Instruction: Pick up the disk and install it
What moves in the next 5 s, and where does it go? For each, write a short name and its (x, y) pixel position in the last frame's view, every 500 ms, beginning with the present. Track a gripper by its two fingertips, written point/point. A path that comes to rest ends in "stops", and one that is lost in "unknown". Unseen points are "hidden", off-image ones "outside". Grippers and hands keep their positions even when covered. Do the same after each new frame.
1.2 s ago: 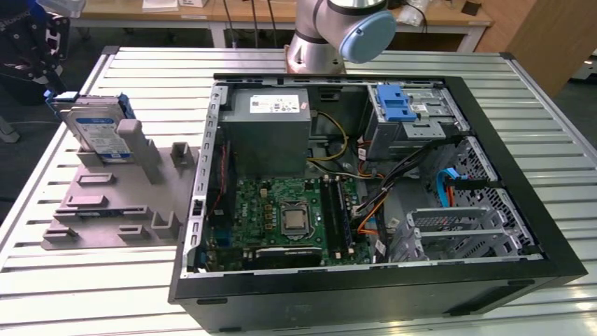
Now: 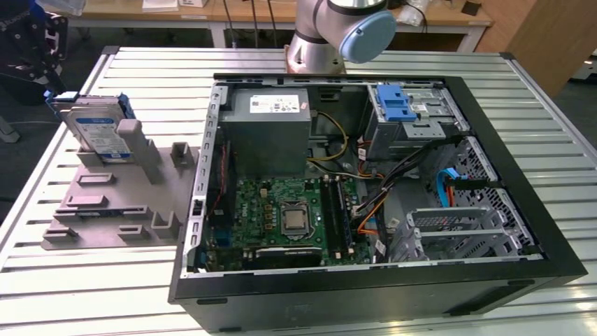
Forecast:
gripper: (59, 92)/(58, 92) (58, 92)/(58, 93) (58, 93)/(58, 93) (58, 93)/(58, 93) (58, 93)/(57, 94) (64, 89)/(55, 98) (66, 88)/(55, 101) (67, 88)/(56, 102) stops

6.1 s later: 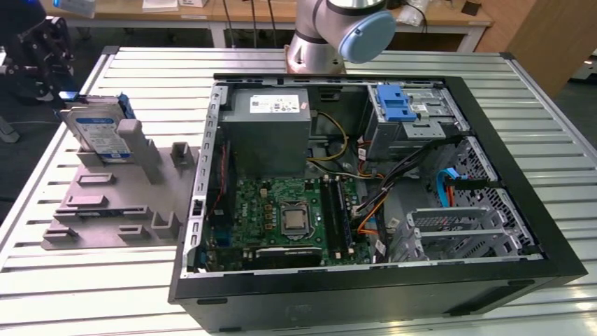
gripper: (72, 92)/(60, 109) (74, 94)/(62, 111) (76, 97)/(64, 114) (78, 101)/(66, 117) (78, 102)/(67, 118) (80, 104)/(68, 121) stops

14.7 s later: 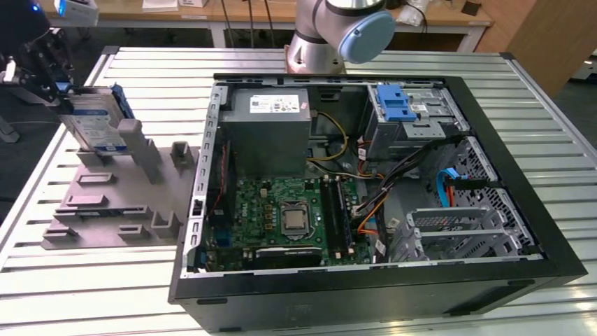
hard disk in blue caddy: (96, 120) (95, 120) (95, 119) (94, 118) (94, 117) (93, 116) (93, 115) (92, 114) (91, 113) stops
gripper: (73, 103)/(66, 114) (72, 102)/(65, 113) (72, 101)/(65, 112) (71, 99)/(64, 111) (70, 98)/(63, 109) (69, 97)/(62, 109) (69, 96)/(62, 108) (68, 96)/(61, 107) (66, 93)/(59, 104) stops

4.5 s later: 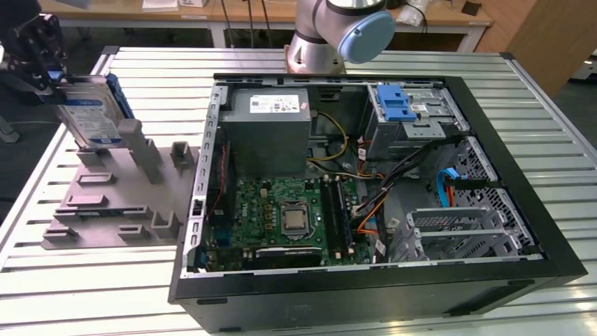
hard disk in blue caddy: (91, 111) (89, 109) (88, 107) (88, 107) (87, 106) (86, 104) (82, 98) (79, 93) (76, 87) (72, 81) (68, 75)
gripper: (66, 92)/(59, 103) (65, 91)/(58, 103) (64, 89)/(56, 100) (63, 88)/(56, 99) (62, 87)/(55, 99) (60, 84)/(52, 95) (57, 78)/(49, 90) (53, 72)/(44, 84) (48, 66)/(40, 77) (44, 60)/(35, 71) (39, 52)/(30, 64)

